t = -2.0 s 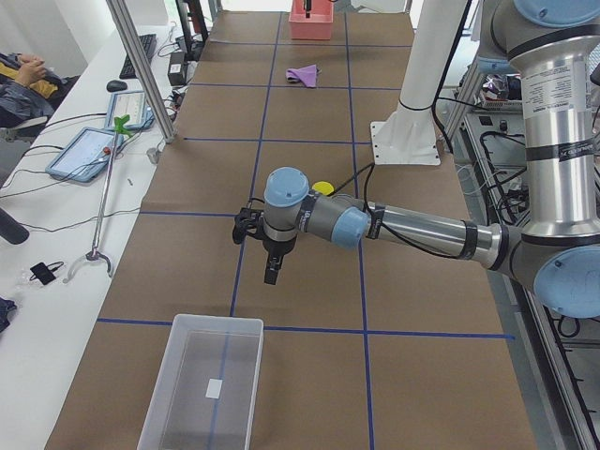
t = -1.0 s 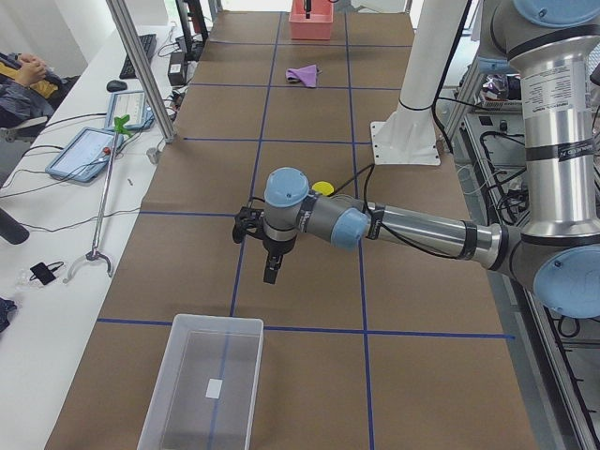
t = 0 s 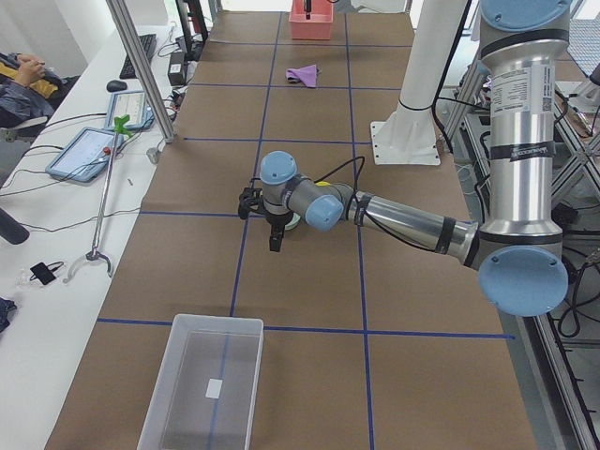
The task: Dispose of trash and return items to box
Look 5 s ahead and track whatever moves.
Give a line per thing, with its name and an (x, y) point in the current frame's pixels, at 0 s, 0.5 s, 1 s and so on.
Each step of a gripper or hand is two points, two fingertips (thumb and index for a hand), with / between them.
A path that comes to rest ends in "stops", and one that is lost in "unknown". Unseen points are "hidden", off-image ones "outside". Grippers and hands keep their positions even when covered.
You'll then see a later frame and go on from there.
light green bowl: (284, 217) (284, 217) (284, 217) (283, 215) (278, 201) (265, 231) (248, 289) (231, 347) (225, 361) (221, 370) (217, 377)
robot's left gripper: (277, 249)/(282, 223) (277, 240)/(279, 217) (283, 240)/(286, 219) (284, 232)/(285, 220) (284, 211)/(284, 211) (259, 208)/(259, 208) (231, 298)/(231, 298) (227, 359)/(227, 358) (214, 370)/(214, 369) (208, 376)/(214, 356) (201, 325)/(206, 300)

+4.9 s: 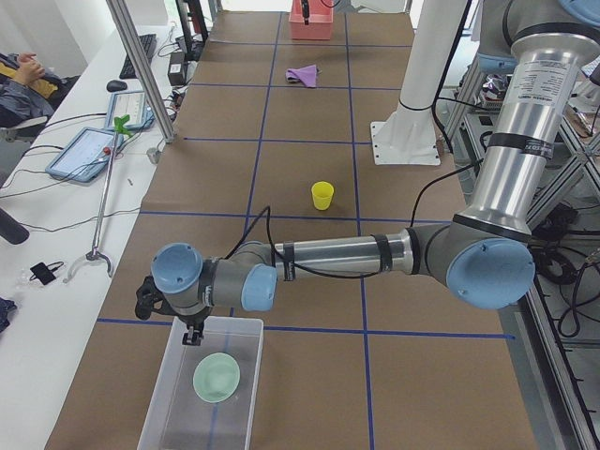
purple cloth: (303, 75) (303, 75) (303, 75) (303, 75) (303, 75) (303, 74) (302, 71) (298, 60) (306, 31) (313, 8) (315, 6)
robot's left gripper: (200, 338)/(205, 313) (221, 278)/(222, 255) (226, 271)/(226, 248) (227, 272)/(227, 249) (229, 274)/(229, 252) (229, 274)/(230, 251) (232, 273)/(232, 250) (232, 273)/(233, 250) (232, 274)/(233, 251) (236, 277)/(236, 254) (237, 272)/(237, 249)
robot's right gripper: (302, 40)/(300, 33) (300, 51)/(298, 45) (291, 71)/(290, 64) (290, 82)/(290, 75) (289, 87)/(288, 80) (290, 88)/(290, 81) (291, 86)/(291, 85) (286, 69)/(286, 69) (295, 34)/(295, 34) (302, 11)/(302, 11) (302, 7)/(302, 6)

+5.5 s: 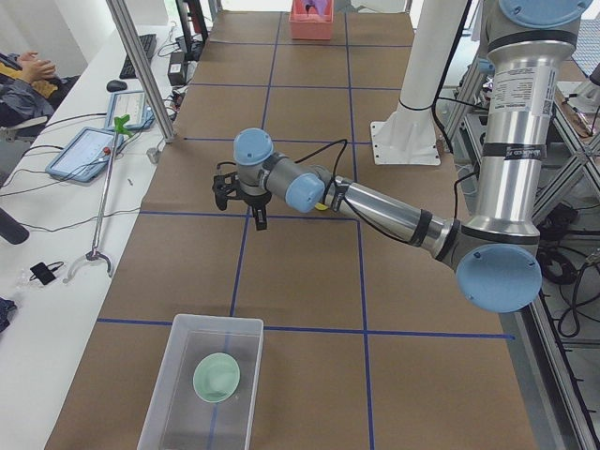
yellow cup: (322, 195) (322, 195) (322, 195) (322, 195) (316, 193) (306, 189) (296, 186) (257, 258) (236, 320) (227, 376) hidden
purple cloth: (316, 5) (312, 11) (308, 17) (307, 18) (307, 18) (307, 18) (307, 18) (307, 18) hidden hidden hidden
hand on the left: (47, 61)/(54, 66) (43, 61)/(51, 66) (40, 62)/(47, 66) (16, 49)/(15, 46) outside outside outside outside outside outside outside
hand on the right: (29, 56)/(37, 53) (32, 58)/(40, 58) (34, 60)/(43, 62) stops
robot's left gripper: (261, 228)/(258, 207) (298, 201)/(294, 185) (319, 202)/(315, 187) (320, 209)/(317, 195) (322, 211)/(318, 197) (321, 200)/(320, 199) (301, 196)/(301, 195) (253, 262)/(253, 262) (222, 343)/(222, 342) (217, 396)/(217, 394) (216, 414)/(216, 413)
robot's right gripper: (306, 12)/(306, 11) (302, 12)/(301, 9) (296, 14)/(294, 9) (295, 16)/(293, 11) (295, 17)/(293, 12) (292, 18)/(290, 13) (286, 27)/(286, 22) (284, 45)/(286, 41) (285, 62)/(287, 58) (286, 68)/(288, 63) (286, 70)/(288, 65)

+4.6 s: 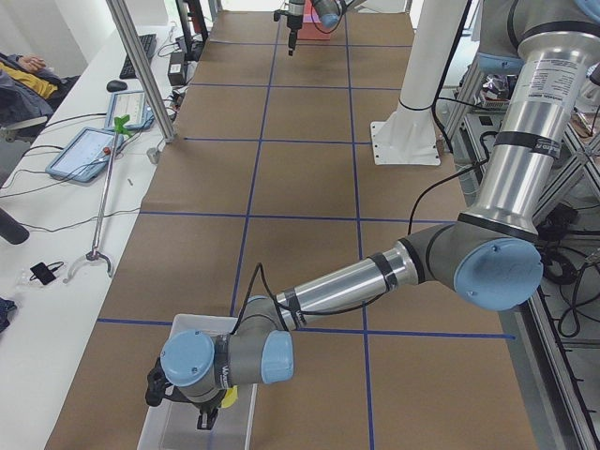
yellow cup: (224, 392) hidden hidden hidden hidden hidden (229, 422) stops
hand on the left: outside outside (33, 53)/(44, 55) (55, 63)/(66, 68) (66, 71)/(76, 76) (64, 73)/(73, 77) (61, 75)/(69, 79) (58, 74)/(66, 78) (55, 74)/(63, 78) stops
hand on the right: (39, 59)/(46, 65) (39, 60)/(47, 64) (41, 60)/(49, 63) (56, 64)/(65, 68) (63, 67)/(73, 72) (62, 69)/(72, 74) (60, 70)/(70, 76) (58, 70)/(67, 75) (56, 69)/(64, 74) stops
robot's left gripper: (217, 405)/(217, 404) (216, 416)/(216, 415) (220, 430)/(219, 428) (224, 434)/(223, 433) (225, 441)/(224, 439) (227, 439)/(227, 437) (229, 436)/(229, 433) (226, 445)/(222, 415) (205, 392)/(202, 353) (237, 304)/(241, 270) (254, 271)/(258, 241)
robot's right gripper: (286, 69)/(288, 64) (286, 70)/(288, 65) (286, 70)/(288, 65) (286, 71)/(288, 66) (287, 71)/(289, 66) (287, 71)/(289, 66) (287, 71)/(289, 66) (287, 70)/(289, 65) (288, 68)/(290, 63) (292, 51)/(294, 47) (299, 35)/(299, 30)

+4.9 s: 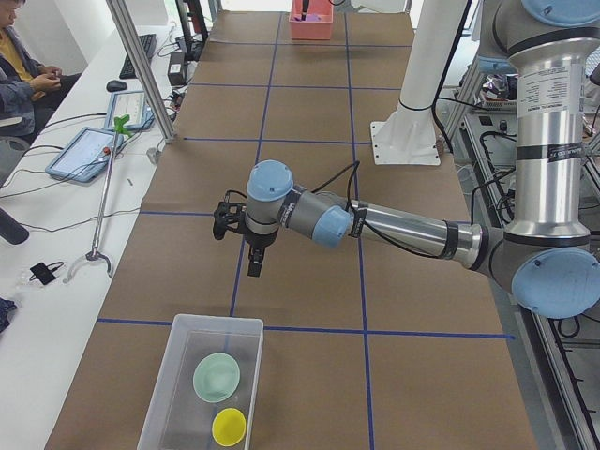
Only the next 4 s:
hand on the left: (52, 74)/(60, 79) (52, 73)/(61, 78) (53, 72)/(61, 77) (53, 72)/(62, 77) (52, 75)/(61, 80) (52, 80)/(61, 84) (52, 85)/(61, 88) stops
robot's left gripper: (252, 273)/(257, 243) (257, 266)/(262, 237) (260, 271)/(268, 243) (272, 289)/(278, 260) (267, 290)/(277, 262) (269, 295)/(278, 266) (270, 288)/(277, 257) stops
robot's right gripper: (298, 36)/(299, 32) (295, 27)/(294, 20) (293, 16)/(290, 9) (294, 16)/(291, 9) (296, 16)/(293, 10) (300, 17)/(296, 11) stops

